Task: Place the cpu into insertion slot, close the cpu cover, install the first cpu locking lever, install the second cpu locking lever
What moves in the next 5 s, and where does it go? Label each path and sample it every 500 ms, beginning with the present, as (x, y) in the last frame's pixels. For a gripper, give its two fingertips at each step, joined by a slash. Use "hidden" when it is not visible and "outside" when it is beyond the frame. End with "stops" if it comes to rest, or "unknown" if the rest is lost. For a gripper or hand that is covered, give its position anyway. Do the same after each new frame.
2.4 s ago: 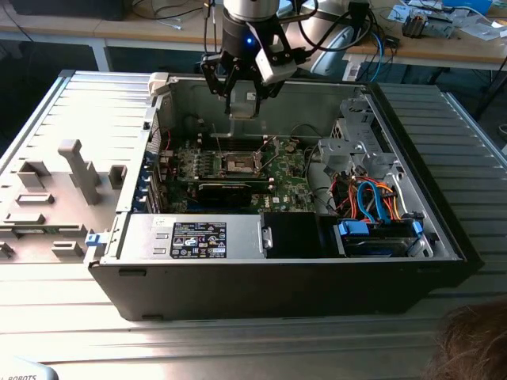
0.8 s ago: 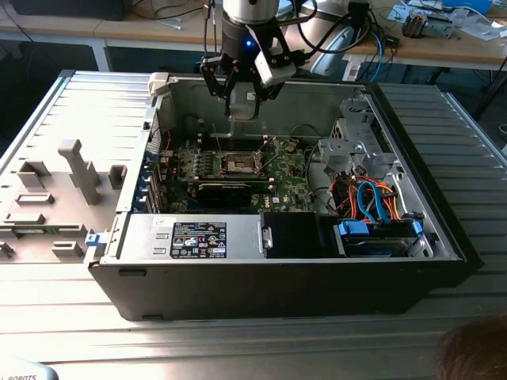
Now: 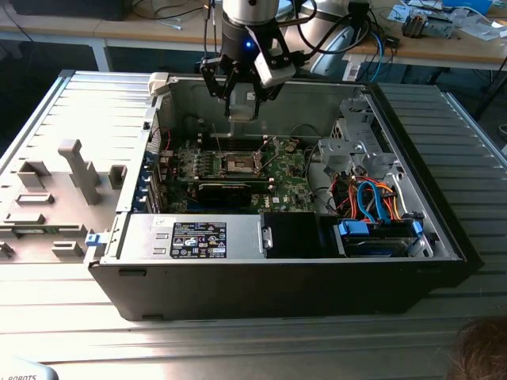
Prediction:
gripper: (253, 116)/(230, 115) (253, 117)/(229, 115) (253, 117)/(229, 116) (253, 118)/(229, 116) (253, 118)/(229, 117) (253, 119)/(229, 118) (253, 121)/(229, 120) (253, 122)/(229, 121) (252, 123)/(229, 121) stops

